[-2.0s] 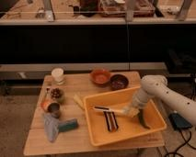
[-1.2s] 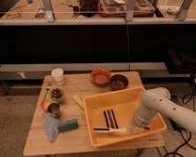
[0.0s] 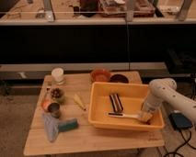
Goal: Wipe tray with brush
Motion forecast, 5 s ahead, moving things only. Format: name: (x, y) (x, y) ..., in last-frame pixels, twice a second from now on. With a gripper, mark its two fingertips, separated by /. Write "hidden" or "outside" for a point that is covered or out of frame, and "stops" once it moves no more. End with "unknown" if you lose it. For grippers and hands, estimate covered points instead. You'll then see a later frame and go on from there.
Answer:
white brush with black bristles: (126, 116) (123, 114) (125, 115) (125, 110) (123, 102) (124, 98) (124, 93) (121, 94) (118, 94) (114, 94) (118, 103)
yellow plastic tray: (126, 106) (126, 106) (126, 106) (125, 104) (124, 97) stops
striped snack bar: (116, 103) (115, 103) (115, 103) (115, 100) (115, 92) stops
green chili pepper: (145, 114) (145, 114) (145, 114) (144, 111) (142, 105) stops
dark purple bowl: (119, 82) (119, 82) (119, 82) (119, 81) (120, 76) stops
robot's right gripper: (142, 117)/(142, 114) (138, 113)/(138, 110) (140, 114)/(139, 111) (139, 109)/(139, 106) (136, 102)/(137, 99) (137, 101)/(138, 98) (140, 94)/(140, 91) (135, 96)/(136, 94) (130, 101)/(131, 98) (129, 98)/(129, 95) (129, 105)/(129, 102)

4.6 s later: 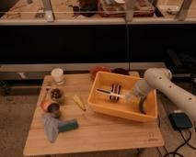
white brush with black bristles: (114, 94) (120, 105) (123, 107) (122, 98) (118, 91) (114, 92) (114, 98) (117, 108) (120, 111) stops
robot's right gripper: (128, 98)/(129, 95) (130, 108)/(130, 105) (139, 111)/(139, 108) (136, 99)/(137, 96) (131, 94)/(132, 92) (129, 96)/(129, 93) (131, 99)/(131, 96) (131, 112)/(131, 109) (134, 115)/(134, 112) stops

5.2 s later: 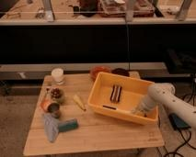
white brush with black bristles: (120, 110) (120, 107) (120, 104) (119, 104) (118, 105) (117, 107) (120, 110) (122, 110) (123, 109) (123, 108) (122, 105)
robot's right gripper: (134, 114)/(135, 111) (135, 113)/(136, 110) (134, 107)/(135, 104) (130, 102)/(131, 100) (126, 102)/(126, 100) (126, 106)/(126, 103) (135, 111)/(135, 108) (136, 113)/(137, 110) (137, 112)/(137, 109) (138, 111)/(138, 108) (138, 108)/(138, 105)

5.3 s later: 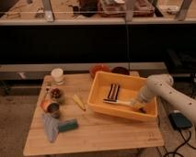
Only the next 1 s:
white brush with black bristles: (120, 103) (118, 96) (113, 99)
striped snack bar: (114, 92) (114, 88) (112, 89)
robot's right gripper: (134, 104)/(135, 101) (132, 96)/(133, 93) (127, 99)/(127, 96)

